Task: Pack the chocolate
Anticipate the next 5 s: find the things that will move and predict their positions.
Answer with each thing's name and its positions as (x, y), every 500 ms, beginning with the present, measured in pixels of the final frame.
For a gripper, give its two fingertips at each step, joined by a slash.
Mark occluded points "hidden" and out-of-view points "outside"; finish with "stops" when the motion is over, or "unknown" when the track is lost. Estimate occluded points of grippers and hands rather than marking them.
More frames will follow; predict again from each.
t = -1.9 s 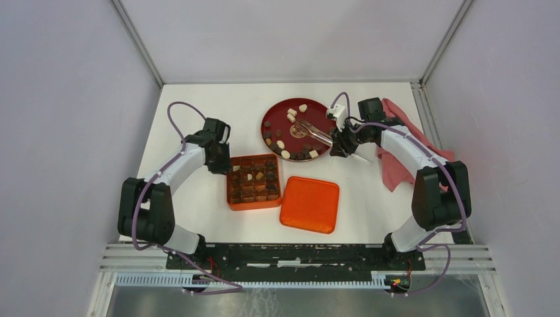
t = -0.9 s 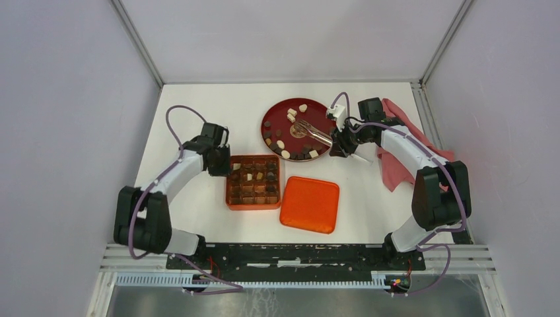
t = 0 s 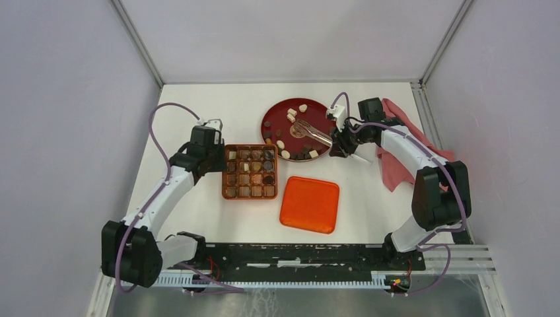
orange compartment box: (249, 172) (250, 179) stops
metal tongs: (331, 142) (331, 142) (325, 141) (320, 141) (314, 140) (309, 138) (309, 139) (314, 137) (315, 138) (309, 162) (302, 177)
brown chocolate: (278, 133) (278, 133) (278, 133) (278, 133) (278, 133) (278, 133) (278, 133) (281, 131) (280, 130) (268, 159) (261, 178)
robot's left gripper: (225, 163)/(225, 163) (227, 171)/(227, 171) (227, 175)/(228, 175) (221, 164)/(230, 164) (215, 153)/(229, 153) (215, 154)/(229, 153) (215, 154)/(229, 153) (215, 154)/(228, 153) (215, 154)/(228, 153) (211, 152)/(225, 151) (202, 151)/(225, 149)
robot's right gripper: (330, 153)/(333, 148) (330, 153)/(333, 149) (325, 161)/(328, 156) (316, 150)/(319, 145) (314, 150)/(317, 144) (309, 148)/(313, 141) (309, 148)/(313, 142) (314, 147)/(318, 140) (317, 149)/(320, 142) (311, 171)/(312, 163) (303, 188)/(302, 179)

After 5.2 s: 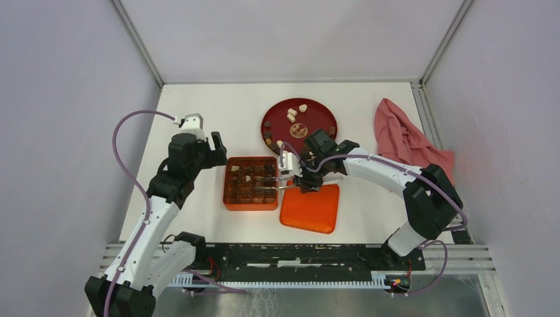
metal tongs: (299, 181) (298, 182) (298, 182) (297, 178) (309, 155) (322, 131) stops
robot's right gripper: (301, 191)/(300, 183) (300, 191)/(299, 182) (300, 192)/(299, 182) (299, 189)/(298, 180) (319, 158)/(322, 150) (322, 140)/(327, 133) (321, 140)/(325, 134) (320, 139)/(325, 133) (321, 138)/(324, 134) (323, 138)/(326, 134) (323, 147)/(326, 143)

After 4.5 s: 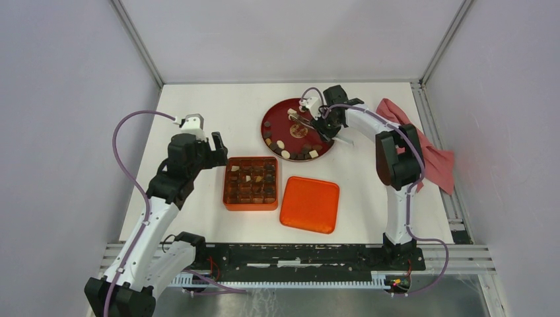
metal tongs: (320, 130) (320, 132) (317, 139) (304, 156) (304, 156) (304, 156) (303, 158) (298, 162) (292, 174) (288, 183) (287, 185)
white rectangular chocolate: (291, 117) (287, 118) (279, 124) (261, 144) (261, 145) (260, 147) (257, 150) (250, 157) (246, 175) (244, 188) (244, 189)
robot's left gripper: (203, 151)/(226, 149) (202, 151)/(225, 149) (205, 153)/(227, 151) (215, 161)/(225, 161) (222, 174)/(230, 173) (228, 177)/(228, 177) (222, 160)/(222, 160) (228, 167)/(228, 167) (226, 176)/(232, 176) (215, 160)/(225, 160) (214, 161)/(224, 160)
robot's right gripper: (323, 139)/(326, 135) (323, 147)/(326, 143) (319, 150)/(322, 145) (307, 166)/(307, 160) (306, 166)/(307, 160) (307, 166)/(307, 160) (306, 168)/(306, 162) (300, 173)/(300, 167) (293, 187)/(293, 180) (293, 192)/(292, 186) (292, 193)/(291, 186)

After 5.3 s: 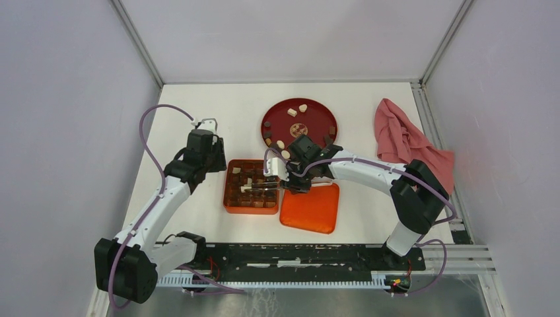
metal tongs: (287, 185) (287, 185) (302, 166) (317, 148) (322, 122) (320, 121) (321, 122) (320, 123) (319, 123) (318, 125) (315, 128)
white square chocolate: (292, 112) (292, 112) (292, 112) (292, 112) (292, 112) (292, 112) (292, 112) (292, 112) (291, 111) (287, 111) (278, 112)
robot's left gripper: (214, 161)/(224, 160) (214, 161)/(224, 160) (213, 160)/(224, 159) (206, 144)/(231, 142) (227, 99)/(250, 101) (222, 111)/(245, 112) (221, 110)/(245, 112) (221, 111)/(245, 112) (222, 111)/(245, 112) (221, 111)/(245, 112) (216, 110)/(241, 110)
robot's right gripper: (292, 193)/(291, 186) (291, 193)/(290, 186) (290, 190)/(290, 183) (315, 159)/(316, 153) (323, 130)/(326, 125) (322, 130)/(325, 125) (323, 131)/(328, 126) (321, 132)/(325, 127) (320, 134)/(324, 129) (318, 131)/(321, 127) (316, 138)/(319, 133)

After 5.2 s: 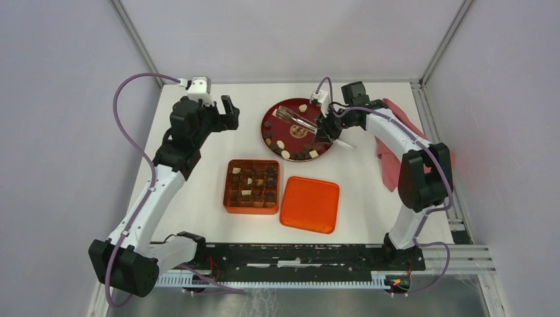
metal tongs: (314, 130) (293, 160) (272, 188) (272, 188) (272, 187) (275, 185) (287, 171) (299, 158) (312, 143) (325, 127) (331, 118)
white square chocolate: (276, 112) (251, 153) (228, 193) (230, 191) (231, 190) stops
robot's right gripper: (314, 140)/(316, 135) (292, 181)/(291, 174) (278, 193)/(277, 186) (277, 193)/(276, 186) (277, 193)/(277, 185) (277, 193)/(277, 185) (278, 186)/(278, 179) (297, 163)/(298, 157) (312, 152)/(314, 146) (328, 143)/(331, 138) (329, 121)/(332, 116)

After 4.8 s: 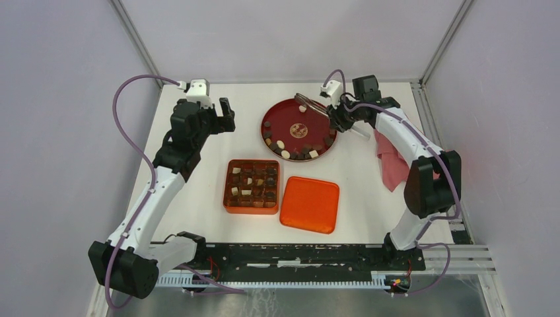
robot's right gripper: (330, 126)/(334, 121) (330, 128)/(334, 124) (332, 130)/(336, 126) (331, 131)/(336, 126) (330, 130)/(336, 125) (330, 129)/(335, 124) (328, 130)/(333, 125) (327, 128)/(332, 123) (326, 129)/(331, 125) (326, 132)/(331, 127) (325, 140)/(329, 135)

